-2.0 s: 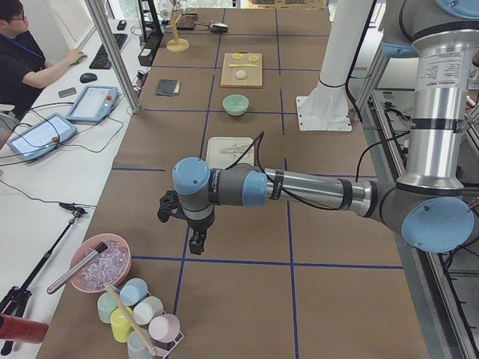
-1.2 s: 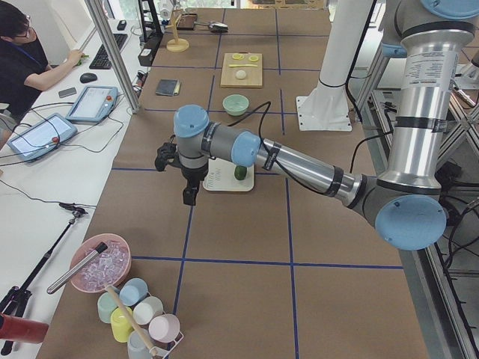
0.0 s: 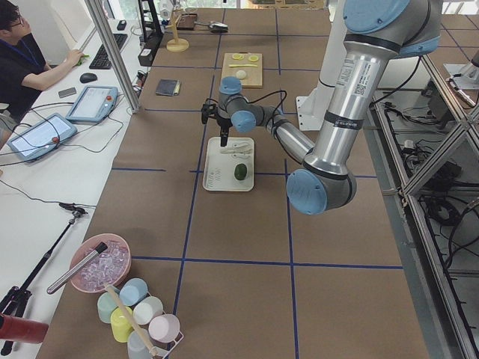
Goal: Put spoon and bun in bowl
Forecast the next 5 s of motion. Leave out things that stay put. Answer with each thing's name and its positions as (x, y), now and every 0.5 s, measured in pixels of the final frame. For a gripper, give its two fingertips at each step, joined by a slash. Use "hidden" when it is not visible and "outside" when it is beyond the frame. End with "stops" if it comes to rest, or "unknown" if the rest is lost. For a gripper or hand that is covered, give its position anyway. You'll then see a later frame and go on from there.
white spoon: (236, 149) (236, 149) (236, 149) (232, 143) (227, 138) (223, 132) (225, 119) (228, 106) (229, 102) stops
robot's left gripper: (223, 146)/(224, 131) (233, 152)/(233, 140) (234, 155)/(234, 144) (233, 152)/(233, 147) (227, 148)/(226, 145) (219, 135)/(219, 132) (219, 115)/(219, 113) (225, 107)/(225, 104) (227, 104)/(226, 101) stops
robot's right gripper: (226, 2)/outside (225, 2)/outside (225, 2)/outside (225, 2)/outside (224, 4)/outside (222, 23)/(224, 18) (225, 44)/(227, 39) (230, 57)/(231, 51) (235, 68)/(236, 62) (239, 74)/(240, 66) (240, 76)/(241, 70)

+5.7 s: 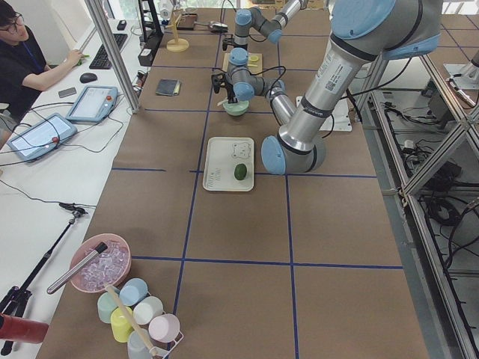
robot's left gripper: (231, 103)/(230, 100) (233, 102)/(232, 99) (226, 102)/(226, 99) (227, 105)/(224, 96) (225, 105)/(222, 90) (210, 111)/(210, 96) (192, 122)/(197, 107) (183, 131)/(190, 118) (182, 133)/(189, 119) (183, 135)/(190, 121) (181, 146)/(190, 131)
robot's right gripper: (238, 72)/(238, 71) (238, 67)/(238, 66) (238, 66)/(238, 65) (238, 66)/(238, 65) (235, 69)/(235, 68) (233, 80)/(233, 79) (235, 95)/(235, 94) (235, 100)/(236, 95) (234, 101)/(236, 91) (233, 99)/(235, 90) (228, 69)/(230, 62)

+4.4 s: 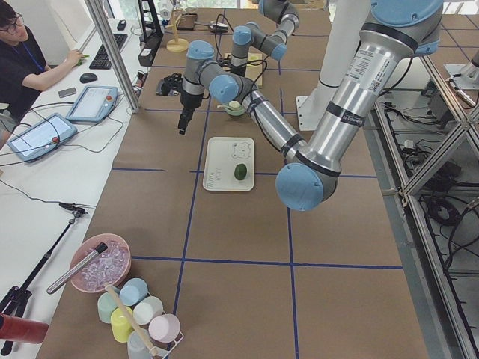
robot's left gripper: (182, 133)/(189, 119) (182, 142)/(190, 127) (178, 163)/(189, 147) (175, 212)/(189, 191) (194, 246)/(204, 222) (203, 255)/(212, 229) (207, 258)/(215, 233) stops
robot's right gripper: (234, 101)/(236, 91) (229, 81)/(232, 73) (225, 42)/(226, 36) (224, 17)/(222, 10) (229, 7)/(227, 0) (232, 8)/(230, 2) (234, 10)/(233, 5) (233, 7)/(233, 2) (233, 4)/outside stops

